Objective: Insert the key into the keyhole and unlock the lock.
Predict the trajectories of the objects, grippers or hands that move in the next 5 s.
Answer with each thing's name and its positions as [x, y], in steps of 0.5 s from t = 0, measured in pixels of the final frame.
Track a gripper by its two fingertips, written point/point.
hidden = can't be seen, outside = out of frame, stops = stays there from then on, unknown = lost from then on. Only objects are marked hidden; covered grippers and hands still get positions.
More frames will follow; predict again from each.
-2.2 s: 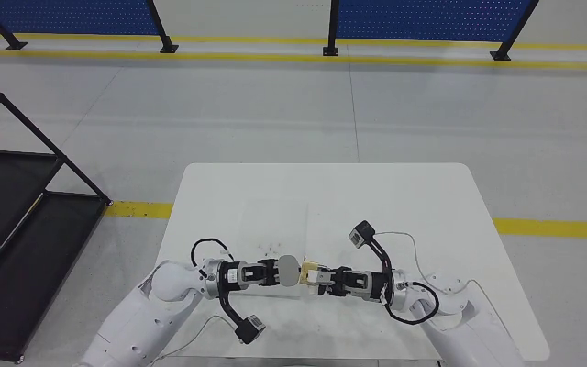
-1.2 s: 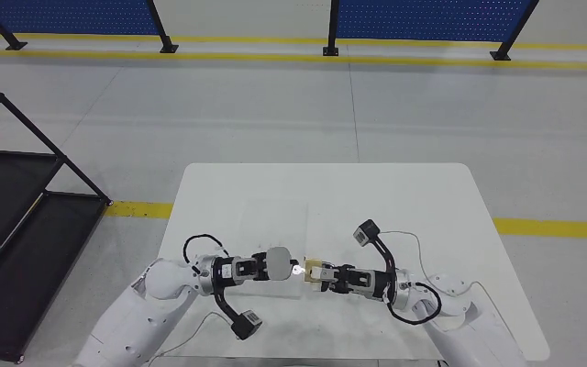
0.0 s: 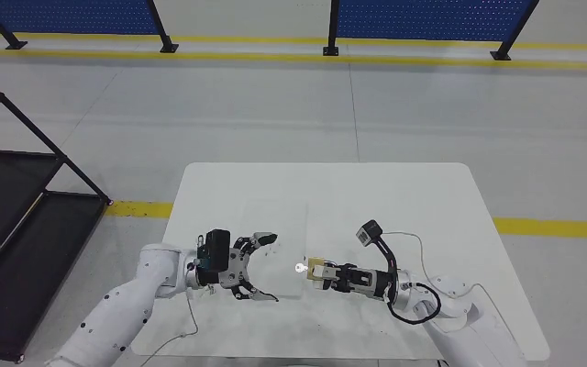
robot's left gripper: [276, 232]/[276, 304] [283, 232]/[271, 280] [279, 232]/[278, 250] [273, 258]/[280, 265] [285, 267]/[285, 275] [300, 268]/[300, 269] [300, 266]/[300, 266] [304, 266]/[304, 266] stops

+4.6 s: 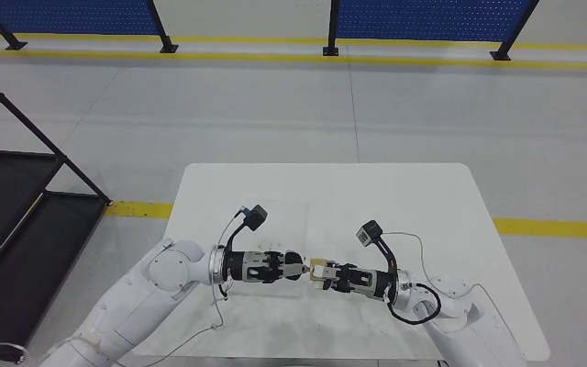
robot's left gripper: [305, 267]/[305, 267] [305, 267]/[305, 267] [305, 260]/[306, 267] [306, 262]/[308, 271] [309, 266]/[309, 266] [307, 269]/[307, 269] [307, 268]/[307, 269] [309, 272]/[309, 273] [309, 272]/[309, 273] [310, 274]/[310, 275] [297, 255]/[303, 275]

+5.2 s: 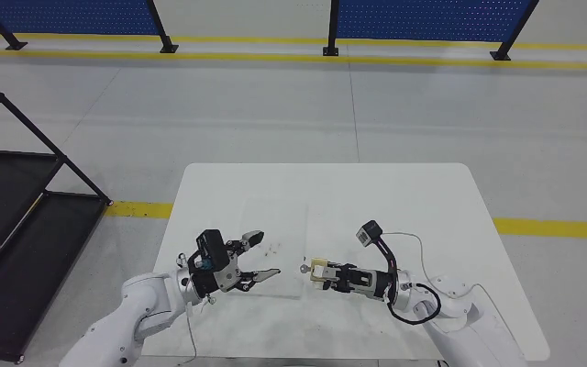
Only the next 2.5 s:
brass padlock: [325, 271] [325, 271] [342, 262] [348, 265] [350, 265] [339, 268]
silver key: [308, 269] [308, 269] [330, 260] [338, 264] [340, 263] [343, 264]
robot's left gripper: [260, 230]/[279, 275] [220, 222]/[248, 276] stops
robot's right gripper: [312, 273]/[312, 273] [312, 273]/[312, 273] [331, 262]/[332, 263] [338, 266]/[339, 267] [341, 266]/[342, 266] [334, 249]/[364, 263]

